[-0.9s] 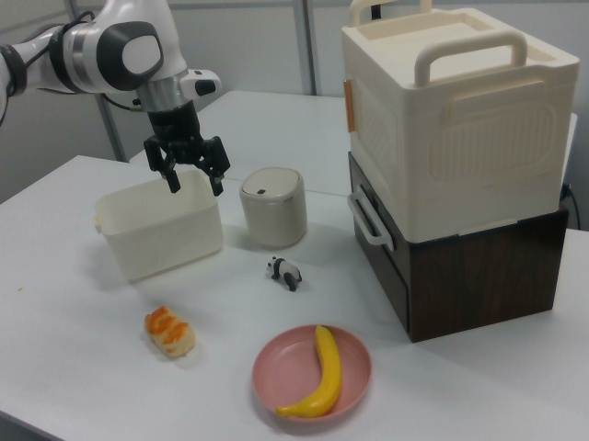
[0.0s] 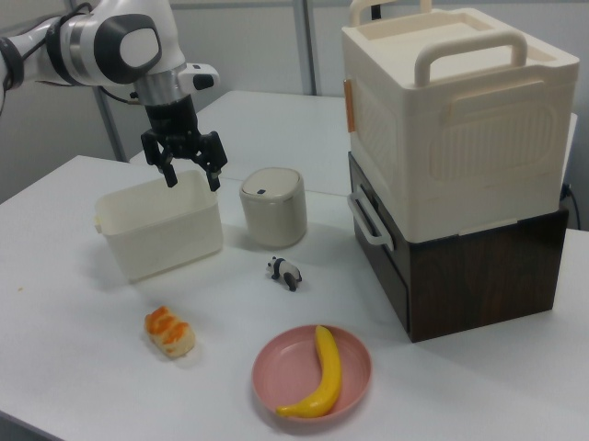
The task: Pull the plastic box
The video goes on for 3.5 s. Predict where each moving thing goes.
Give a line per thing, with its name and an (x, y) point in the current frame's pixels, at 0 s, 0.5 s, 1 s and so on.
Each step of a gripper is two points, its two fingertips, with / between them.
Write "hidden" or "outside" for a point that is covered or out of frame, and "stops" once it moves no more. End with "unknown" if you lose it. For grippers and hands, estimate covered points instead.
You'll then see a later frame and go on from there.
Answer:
white plastic box: (160, 225) (160, 225) (160, 225) (160, 225) (160, 225) (165, 229) (169, 233) (170, 234)
gripper: (215, 189)/(176, 186) (211, 189)/(172, 186) (206, 187)/(163, 190) (193, 188)/(151, 197) (180, 204)/(140, 215) (184, 222)/(143, 234) (200, 221)/(160, 236) (206, 201)/(161, 211)

